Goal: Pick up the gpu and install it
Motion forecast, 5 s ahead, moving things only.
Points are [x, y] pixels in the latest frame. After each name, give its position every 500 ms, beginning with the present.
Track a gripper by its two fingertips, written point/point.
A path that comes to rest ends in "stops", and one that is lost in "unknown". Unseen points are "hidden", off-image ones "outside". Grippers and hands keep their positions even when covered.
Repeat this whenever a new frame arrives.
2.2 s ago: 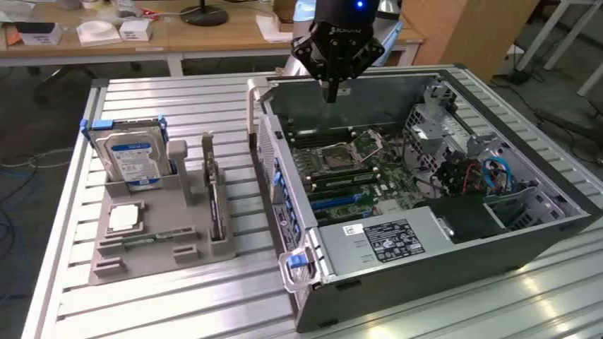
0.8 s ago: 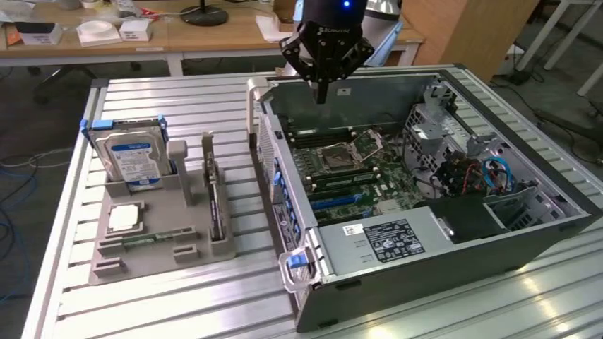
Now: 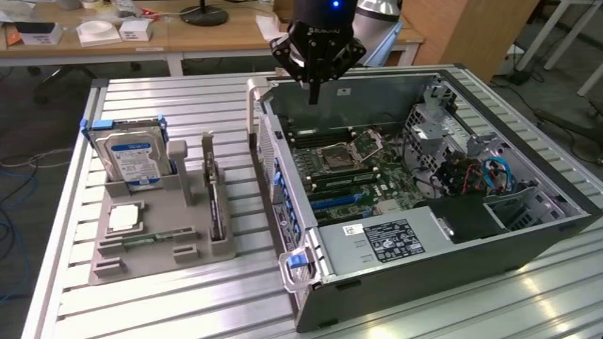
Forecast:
gripper: [310, 102]/[310, 102] [306, 103]/[306, 103] [301, 103]/[301, 103] [294, 104]/[294, 104] [284, 105]/[284, 105] [275, 107]/[275, 107] [266, 108]/[266, 108] [258, 109]/[258, 109] [250, 110]/[249, 110] [242, 112]/[242, 112] [234, 113]/[234, 113]

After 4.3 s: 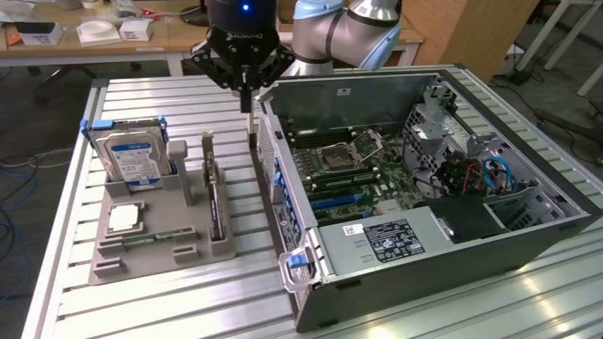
gripper: [245, 111]/[245, 111] [237, 112]/[237, 112] [229, 113]/[229, 113] [222, 115]/[222, 115] [213, 116]/[213, 116] [204, 117]/[204, 117] [199, 118]/[199, 118] [199, 118]/[199, 118] [199, 118]/[199, 118] [202, 118]/[195, 119] [211, 119]/[186, 120]

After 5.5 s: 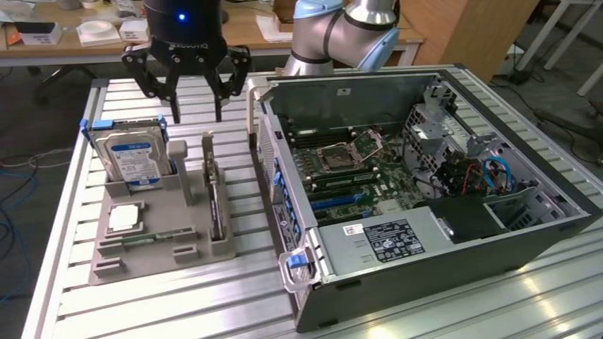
gripper: [216, 121]/[182, 122] [217, 127]/[180, 128] [217, 132]/[180, 135] [218, 133]/[182, 137] [220, 141]/[183, 145] [221, 150]/[185, 155] [222, 155]/[186, 160] [223, 160]/[187, 165] [223, 164]/[188, 169] [224, 169]/[189, 174] [224, 174]/[190, 179]

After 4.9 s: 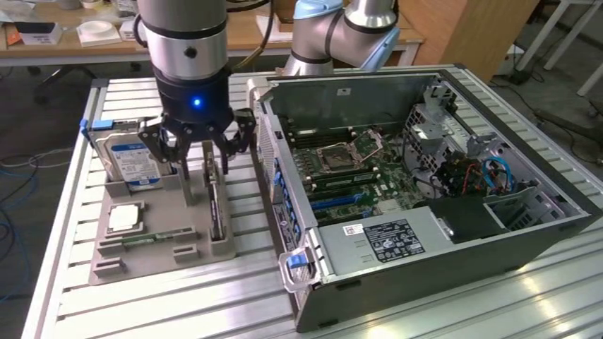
gripper: [224, 173]/[190, 178] [225, 177]/[191, 182] [225, 181]/[192, 186] [226, 185]/[193, 191] [226, 189]/[194, 195] [227, 192]/[195, 197] [227, 196]/[196, 201] [228, 199]/[197, 204] stops

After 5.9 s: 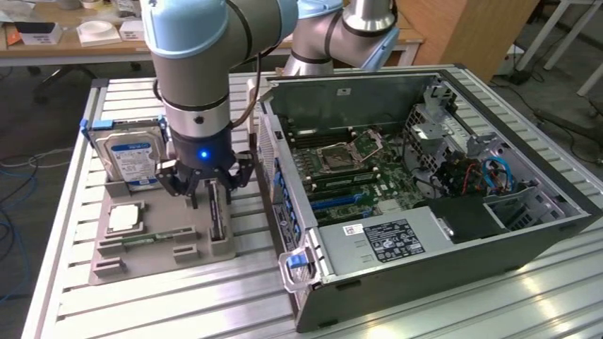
graphics card: [214, 193] [214, 193] [214, 193] [214, 193] [213, 193] [213, 193] [212, 193] [212, 193] [211, 187] [209, 181] [208, 175]
gripper: [228, 201]/[198, 206] [228, 202]/[198, 206] [228, 202]/[198, 206] [227, 202]/[200, 206] [221, 204]/[207, 206] [219, 204]/[208, 206] [219, 204]/[208, 206] [219, 204]/[208, 205] [218, 199]/[207, 200] [217, 192]/[206, 193] [216, 185]/[205, 186]

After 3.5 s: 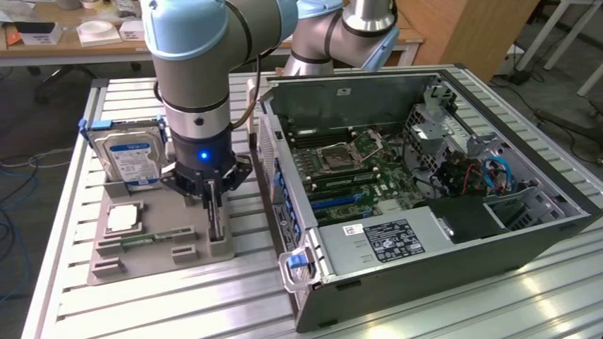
graphics card: [212, 193] [211, 187] [209, 181] [208, 175] [207, 168] [206, 161] [204, 154] [203, 147] [202, 139] [200, 130] [199, 121]
gripper: [219, 204]/[208, 205] [218, 199]/[207, 200] [217, 192]/[206, 193] [216, 185]/[205, 186] [215, 177]/[203, 179] [214, 170]/[202, 171] [212, 163]/[201, 164] [211, 153]/[199, 154] [210, 143]/[197, 145] [209, 135]/[196, 136] [207, 124]/[194, 125]

